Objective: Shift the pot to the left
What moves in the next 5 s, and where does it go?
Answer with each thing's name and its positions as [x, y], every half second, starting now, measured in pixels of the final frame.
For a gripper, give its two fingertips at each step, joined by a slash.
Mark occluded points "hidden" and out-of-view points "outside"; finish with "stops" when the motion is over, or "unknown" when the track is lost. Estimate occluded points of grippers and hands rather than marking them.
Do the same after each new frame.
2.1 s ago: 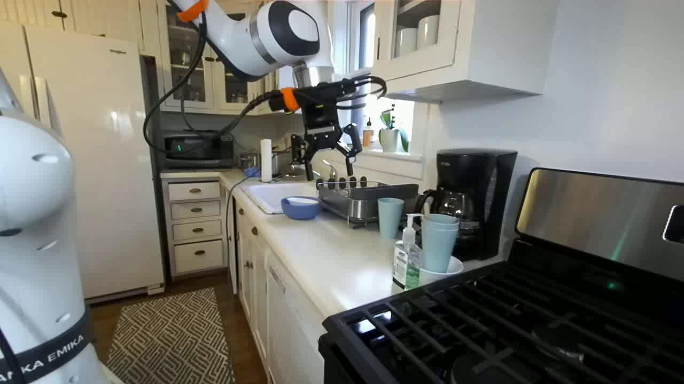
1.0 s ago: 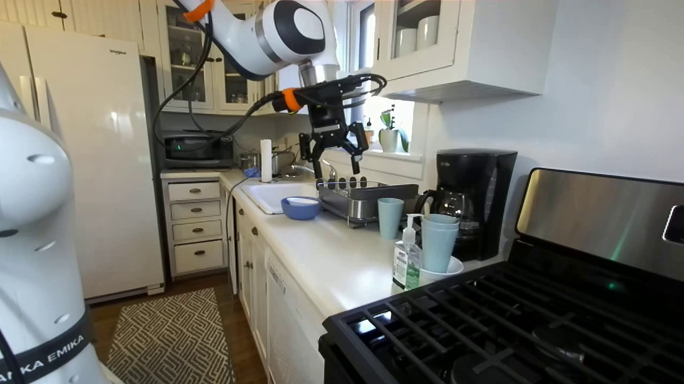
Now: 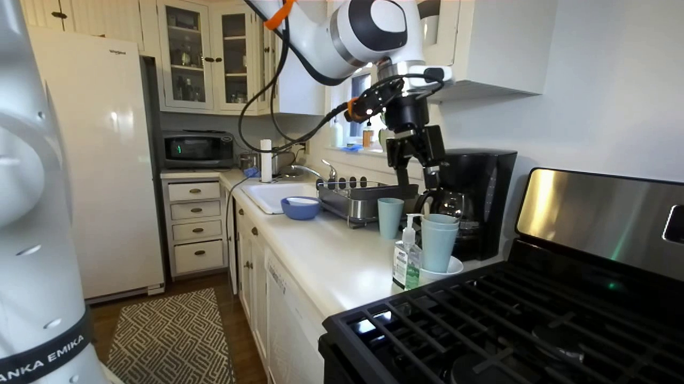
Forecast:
gripper: [432, 187]/[406, 187] [509, 194]/[483, 191] [534, 198]/[506, 194] [534, 198]/[506, 194] [535, 198]/[515, 193] [570, 206]/[570, 197] [631, 237]/[655, 221] outside outside outside outside

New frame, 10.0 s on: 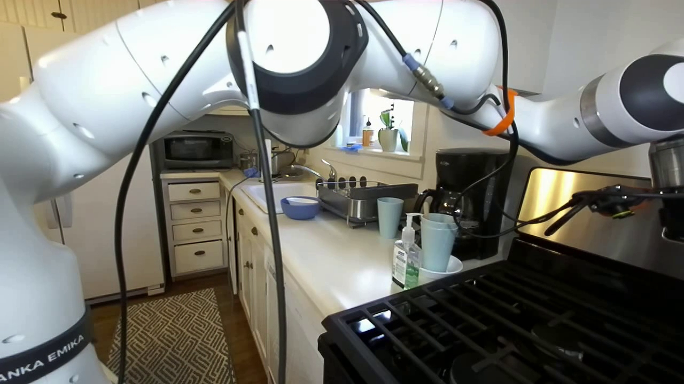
steel pot with handle: hidden hidden hidden hidden hidden hidden [675, 343] [671, 347] [665, 352] [641, 347] [623, 343]
gripper: outside outside outside outside outside outside/[683, 376] [678, 374]/[652, 358] [651, 370]/[622, 354] [600, 380]/[569, 363] [557, 381]/[526, 363] [543, 377]/[513, 360]

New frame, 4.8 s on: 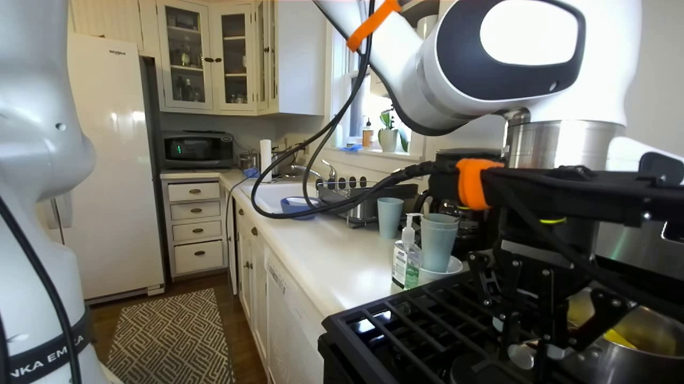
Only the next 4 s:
steel pot with handle: [626, 345] [617, 340] [562, 308] [534, 292] [538, 291] [553, 295] [562, 297] [569, 298] [569, 298]
gripper: [543, 377]/[513, 360] [532, 373]/[504, 356] [497, 341]/[475, 329] [477, 314]/[458, 305] [478, 309]/[460, 300] [480, 306]/[464, 297] [484, 303]/[469, 294] [494, 308]/[467, 292] [509, 307]/[457, 277]

